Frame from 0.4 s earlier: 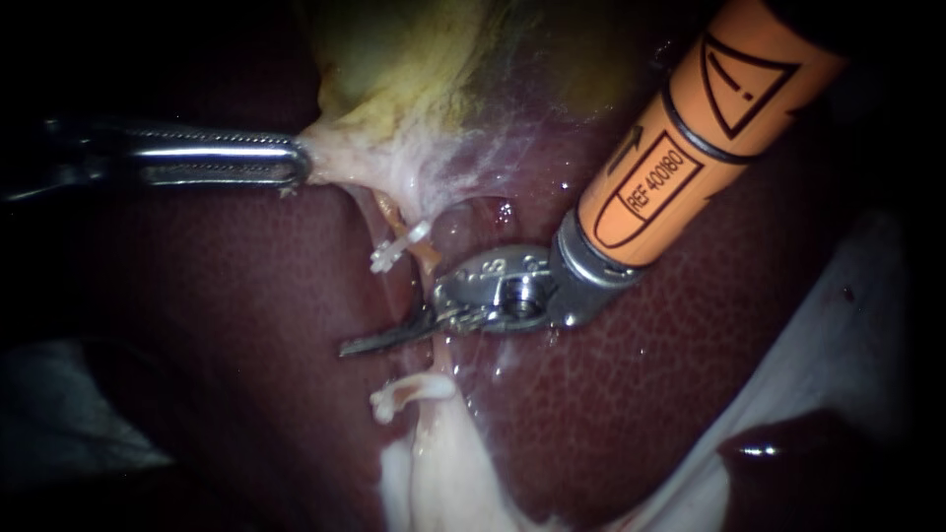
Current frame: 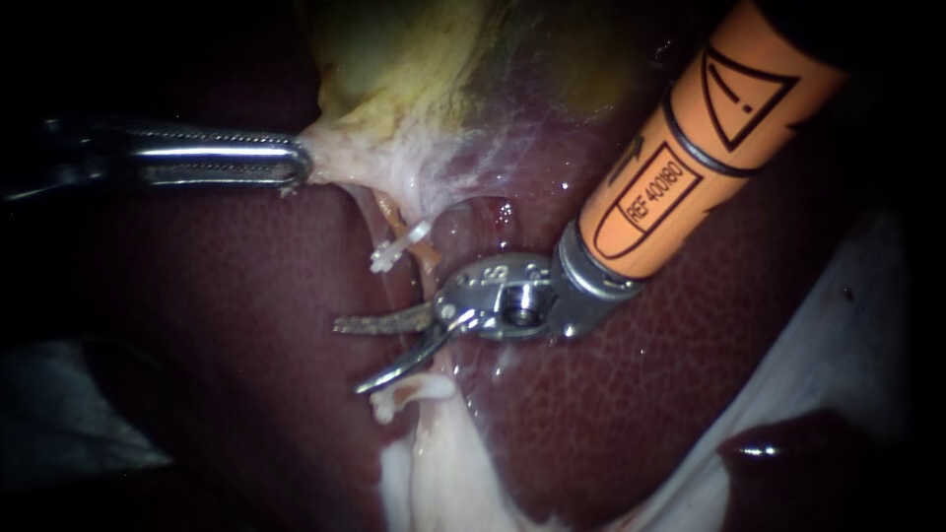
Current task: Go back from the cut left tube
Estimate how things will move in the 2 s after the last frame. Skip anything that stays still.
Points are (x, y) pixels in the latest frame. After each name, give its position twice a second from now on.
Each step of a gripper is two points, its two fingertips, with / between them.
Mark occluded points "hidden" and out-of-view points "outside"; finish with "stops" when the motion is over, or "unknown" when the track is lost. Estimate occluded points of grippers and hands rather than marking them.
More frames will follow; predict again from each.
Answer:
yellow-green gallbladder: (451, 81) (451, 81) (451, 81) (463, 86) (470, 89)
left gripper: (309, 152)/(306, 176) (307, 152)/(305, 176) (306, 151)/(303, 174) (335, 167)/(332, 189) (352, 177)/(349, 198)
right gripper: (334, 324)/(356, 390) (392, 334)/(409, 403) (562, 270)/(568, 358) (601, 255)/(605, 343) (624, 245)/(628, 334)

